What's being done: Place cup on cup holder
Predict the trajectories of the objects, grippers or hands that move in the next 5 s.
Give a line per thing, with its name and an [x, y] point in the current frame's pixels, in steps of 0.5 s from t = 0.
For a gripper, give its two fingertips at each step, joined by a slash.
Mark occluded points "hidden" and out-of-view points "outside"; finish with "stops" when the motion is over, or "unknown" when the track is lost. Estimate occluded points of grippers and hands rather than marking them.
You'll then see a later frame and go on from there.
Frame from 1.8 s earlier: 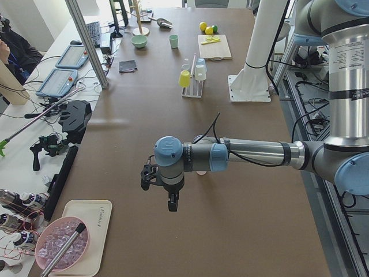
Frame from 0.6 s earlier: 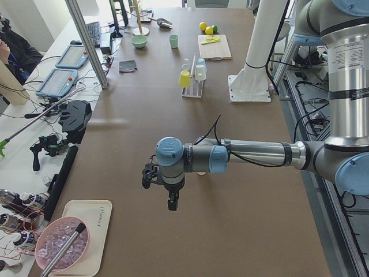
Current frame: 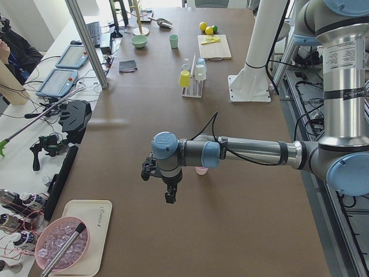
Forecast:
robot's left gripper: [173, 200]/[178, 180] [175, 199]/[181, 181] [173, 195]/[181, 178] [165, 185]/[176, 170] [163, 171]/[177, 161] [173, 159]/[187, 152] [188, 153]/[202, 147] [195, 158]/[210, 153] [196, 159]/[212, 155] [191, 159]/[207, 156] [191, 161]/[207, 158]
robot's right gripper: [186, 4]/outside [186, 4]/outside [186, 4]/outside [186, 4]/outside [186, 4]/outside [185, 4]/outside [184, 4]/outside [185, 4]/outside [183, 4]/outside [181, 5]/outside [176, 7]/[174, 1]

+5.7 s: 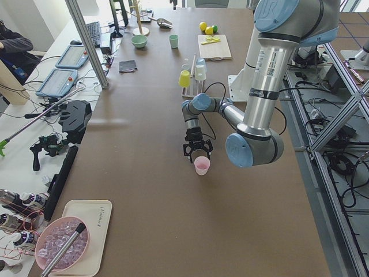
pink cup: [202, 166] [202, 166] [203, 167] [203, 167] [203, 168] [203, 168] [201, 166] [199, 164] [191, 159] [180, 149] [171, 136]
robot's left gripper: [192, 164]/[209, 161] [193, 169]/[210, 166] [195, 174]/[211, 171] [195, 176]/[211, 173] [195, 175]/[211, 172] [195, 177]/[211, 174] [198, 178]/[210, 175] [195, 173]/[208, 171] [185, 166]/[197, 164] [173, 160]/[186, 158] [161, 144]/[174, 143]
robot's right gripper: [174, 10]/[171, 5] [175, 17]/[170, 11] [175, 22]/[168, 16] [174, 26]/[168, 20] [171, 33]/[164, 26] [174, 34]/[166, 28] [176, 35]/[167, 31] [173, 37]/[163, 34] [175, 40]/[165, 38] [177, 40]/[166, 39] [177, 41]/[167, 41]

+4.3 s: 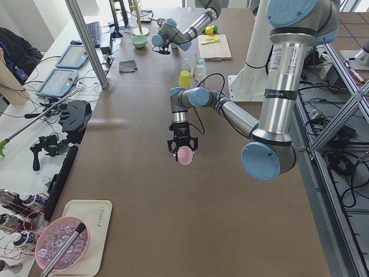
pink cup: [184, 155] [175, 142] [166, 129] [163, 119] [159, 114] [155, 110] [150, 105] [148, 99] hidden hidden hidden
robot's left gripper: [178, 162]/[191, 160] [166, 151]/[179, 150] [156, 134]/[169, 134] [153, 123]/[166, 124] [151, 118]/[163, 118] [145, 113]/[156, 113] [140, 107]/[152, 107] [140, 103]/[151, 103] [140, 92]/[151, 92] [157, 73]/[168, 73] [187, 59]/[198, 59]

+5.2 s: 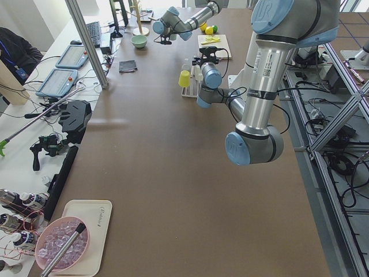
green cup: [172, 35] [170, 35] [168, 35] [167, 36] [166, 33] [168, 35] [171, 41] [174, 46] [178, 49] [181, 52] [184, 53]
robot's left gripper: [197, 56]/[208, 56] [199, 55]/[210, 55] [198, 60]/[208, 63] [200, 62]/[210, 66] [199, 64]/[209, 67] stops
robot's right gripper: [177, 33]/[169, 33] [176, 32]/[168, 31] [174, 37]/[166, 36] [172, 37]/[163, 37] [171, 35]/[163, 34] [169, 35]/[161, 34] [169, 43]/[160, 41] [177, 49]/[168, 48] [184, 50]/[175, 50] [186, 53]/[177, 52] [189, 56]/[180, 55]

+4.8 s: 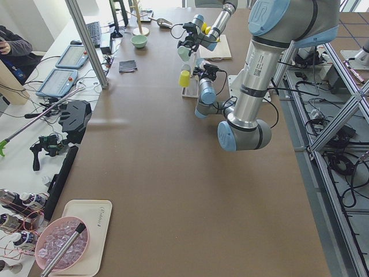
green cup: [184, 53] [185, 53] [187, 54] [188, 54] [188, 57] [187, 60] stops
robot's left gripper: [199, 66]/[208, 69] [198, 67]/[207, 69] [197, 68]/[206, 70] [195, 68]/[208, 71] [195, 68]/[208, 71] [193, 67]/[206, 69] [186, 65]/[199, 67] [172, 70]/[186, 72] [159, 90]/[173, 90] [153, 112]/[166, 110] [153, 122]/[164, 115]
robot's right gripper: [188, 55]/[179, 54] [190, 56]/[180, 55] [191, 57]/[181, 56] [192, 56]/[183, 55] [195, 56]/[183, 54] [194, 51]/[182, 50] [194, 40]/[183, 40] [192, 32]/[183, 32] [185, 27]/[180, 25] [180, 18]/[177, 14] [182, 11]/[183, 7]

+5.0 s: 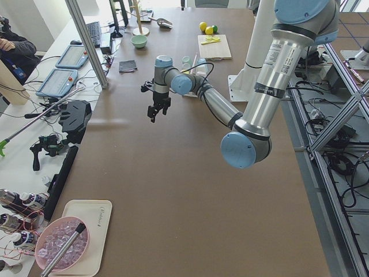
robot's left gripper: [154, 121]/[164, 115] [146, 146]/[154, 134] [151, 181]/[154, 163] [161, 189]/[165, 169] [167, 193]/[173, 173] [168, 200]/[174, 179] [171, 203]/[176, 182] stops
robot's right gripper: [182, 12]/[183, 7] [183, 7]/[185, 3] [183, 5]/[185, 0] stops

